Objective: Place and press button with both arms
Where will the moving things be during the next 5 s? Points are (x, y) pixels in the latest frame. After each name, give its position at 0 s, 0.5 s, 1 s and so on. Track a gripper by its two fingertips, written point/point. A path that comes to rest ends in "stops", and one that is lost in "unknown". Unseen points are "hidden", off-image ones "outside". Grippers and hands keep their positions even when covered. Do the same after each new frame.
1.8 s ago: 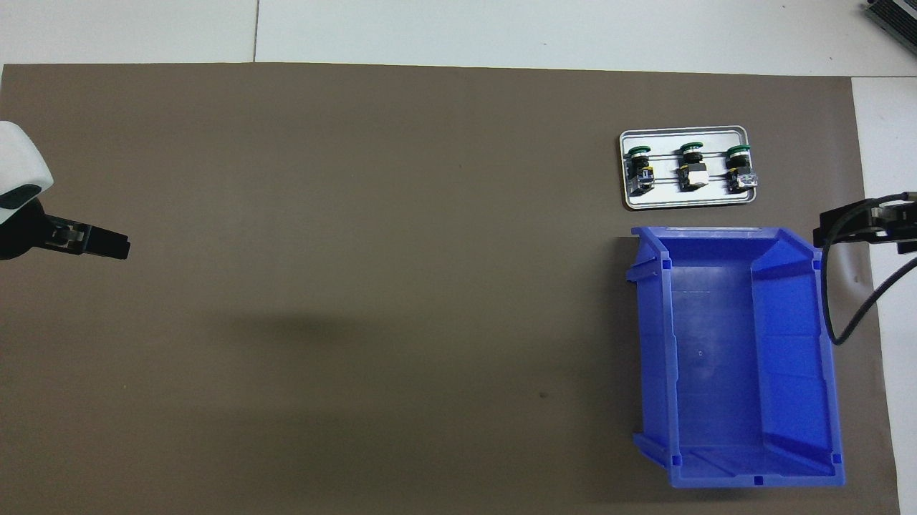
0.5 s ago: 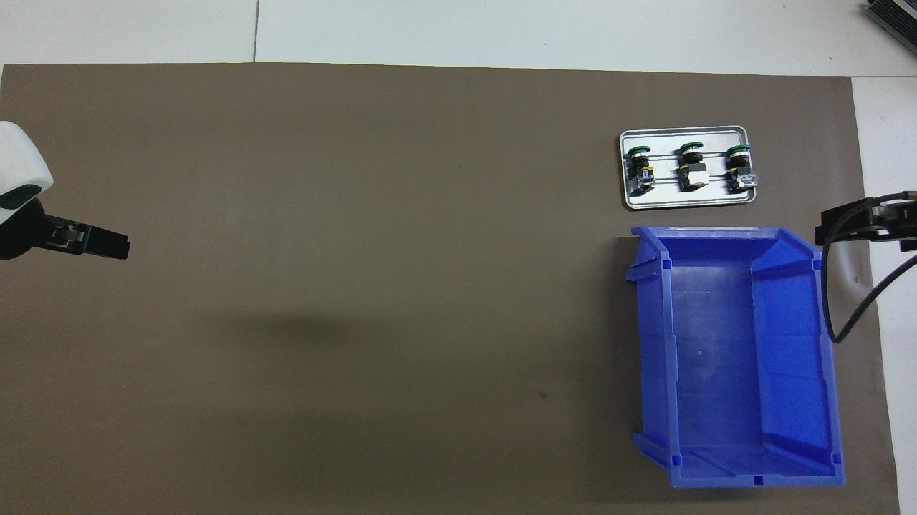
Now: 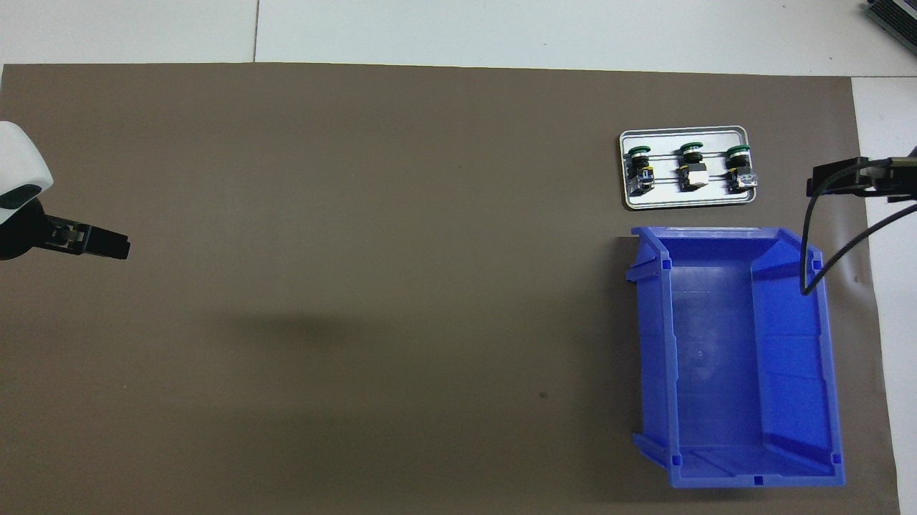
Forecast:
green push button: (693, 166) (693, 166) (693, 166) (693, 166) (697, 158) (707, 126) (686, 126) (556, 160) hidden (374, 262) hidden
robot's left gripper: (120, 249)/(50, 237) (120, 249)/(50, 237) (120, 249)/(50, 237) (120, 249)/(50, 237) (120, 249)/(50, 237) (120, 249)/(50, 237) (120, 249)/(50, 237) (120, 249)/(50, 237) (121, 249)/(50, 238) (131, 249)/(61, 236) (154, 251)/(86, 233)
robot's right gripper: (888, 193)/(811, 188) (774, 153)/(718, 151) (727, 163)/(678, 162) (715, 176)/(674, 176) (705, 172)/(684, 172) (717, 141)/(696, 132) (640, 155)/(627, 134) (504, 204)/(499, 180) (398, 261)/(396, 237) (361, 277)/(360, 254) (354, 298)/(353, 276)

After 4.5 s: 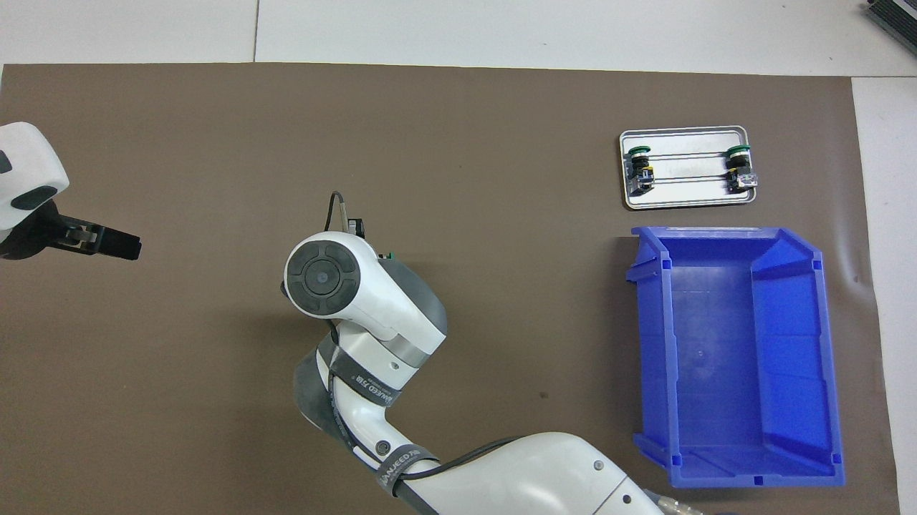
green push button: (374, 262) hidden hidden hidden (364, 283) (364, 282) (364, 278) (364, 274) hidden hidden (299, 246)
robot's left gripper: (133, 249)/(62, 236) (154, 252)/(86, 233) (198, 249)/(139, 222) (275, 259)/(232, 217) (341, 290)/(320, 239) (372, 304)/(357, 256) (383, 302)/(370, 257) (381, 287)/(374, 265) (377, 279)/(372, 263) (366, 266)/(360, 249) (319, 248)/(312, 232)
robot's right gripper: (358, 279)/(358, 256) (354, 298)/(353, 276) (348, 302)/(344, 256) (417, 259)/(397, 203) (595, 226)/(552, 177) (760, 204)/(696, 174) (871, 219)/(797, 194) (873, 234)/(797, 216) (829, 238)/(752, 228) (863, 244)/(781, 233) (857, 246)/(778, 234)

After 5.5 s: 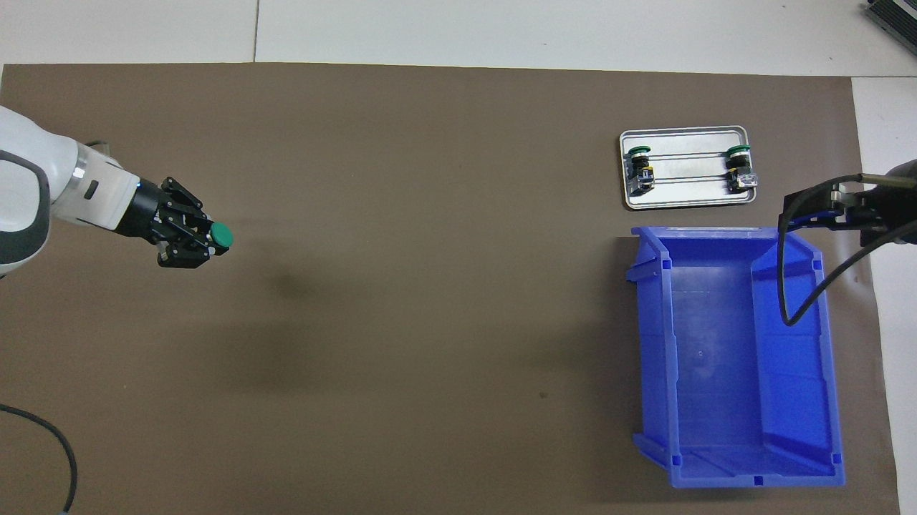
green push button: (212, 239) (205, 265) (247, 269) (284, 268) (309, 261) (334, 253) (350, 268) (356, 291) (360, 302) (362, 305) (365, 307)
robot's left gripper: (227, 250)/(225, 233) (214, 273)/(213, 256) (261, 282)/(258, 265) (298, 262)/(293, 246) (343, 247)/(335, 233) (348, 236)/(339, 222) (363, 267)/(355, 252) (370, 300)/(363, 283) (370, 302)/(363, 286) (377, 308)/(370, 291) (378, 308)/(371, 292)

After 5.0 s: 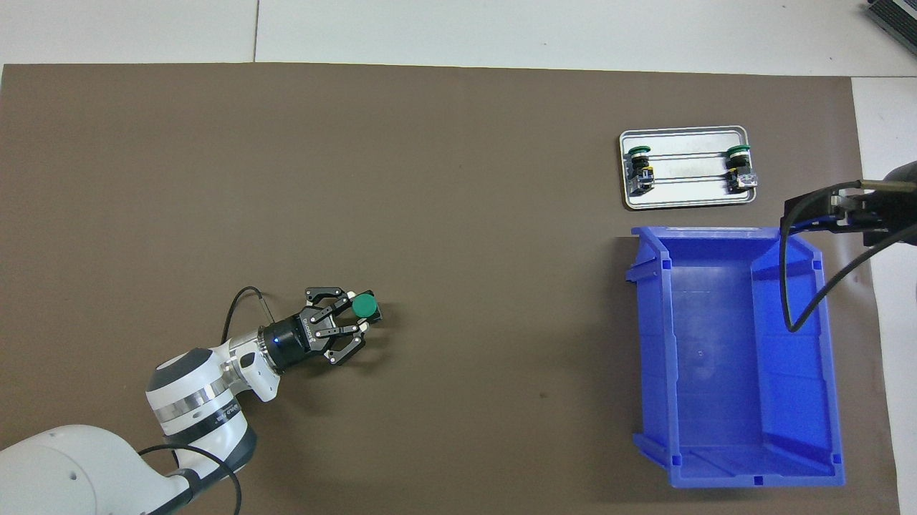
green push button: (365, 308) (365, 310) (368, 324) (372, 329) stops
robot's left gripper: (378, 309)/(370, 291) (378, 315)/(366, 287) (376, 327)/(357, 281) (380, 330)/(362, 284) (389, 337)/(372, 290) (389, 343)/(373, 296) (389, 347)/(374, 300) (375, 349)/(359, 302) (319, 352)/(306, 304) (233, 294)/(234, 245) (198, 234)/(197, 192)

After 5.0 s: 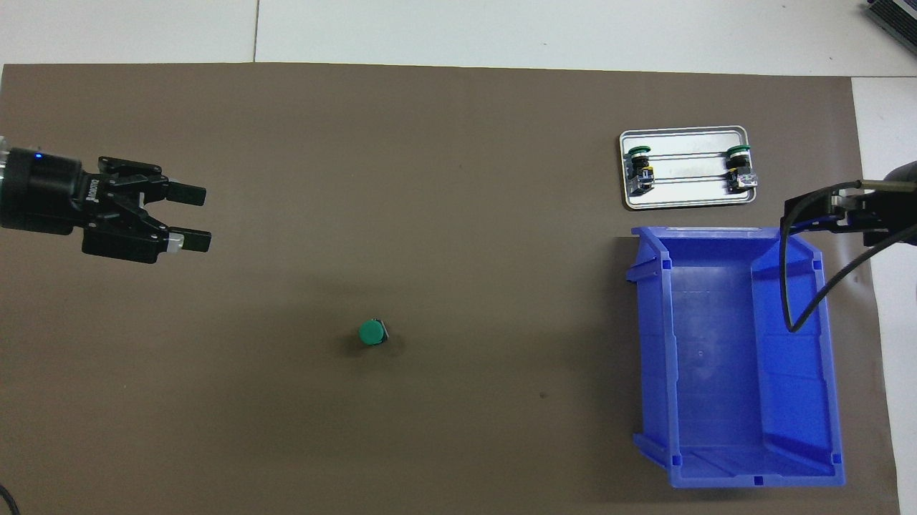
robot's left gripper: (207, 238)/(202, 197) (330, 274)/(295, 255) (355, 306)/(354, 306) (366, 318)/(365, 318) (368, 325)/(367, 325) (371, 328)/(371, 328) (373, 324)/(372, 323) (308, 263)/(305, 264) (125, 234)/(83, 234) (104, 239)/(41, 234) (129, 233)/(54, 226)
robot's right gripper: (865, 238)/(786, 229) (865, 238)/(786, 229) (865, 238)/(786, 229) (865, 238)/(786, 229) (865, 238)/(786, 229) (865, 238)/(786, 229) (865, 238)/(786, 229) (865, 238)/(786, 229) (861, 238)/(782, 229) (665, 247)/(594, 235) (448, 277)/(388, 267)

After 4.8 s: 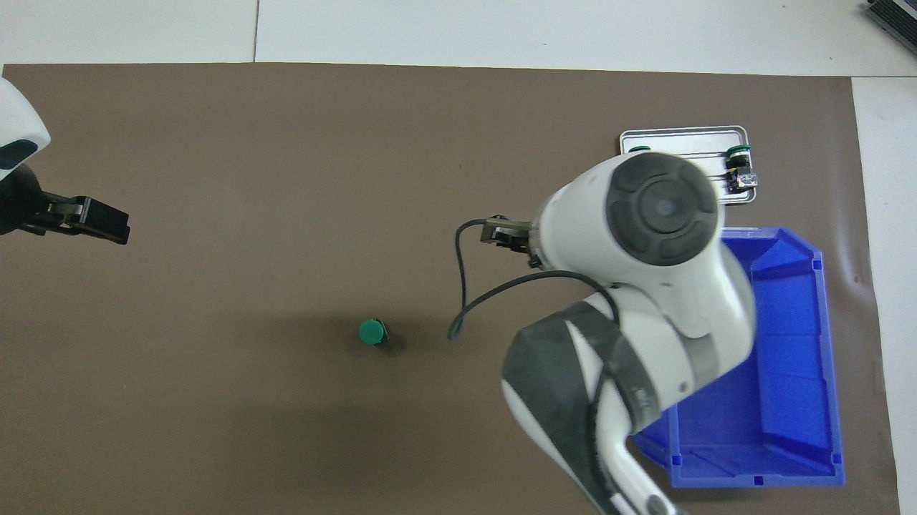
green push button: (374, 332) hidden hidden hidden hidden hidden hidden (732, 279) (725, 292) (721, 302) (722, 302)
robot's right gripper: (502, 266)/(441, 253) (399, 311)/(339, 308) (396, 327)/(343, 329) (388, 338)/(354, 340) (397, 325)/(378, 326) (531, 245)/(508, 244) (728, 237)/(705, 238) (738, 294)/(717, 295) (727, 309)/(708, 310) (734, 309)/(700, 312) (765, 280)/(709, 284)

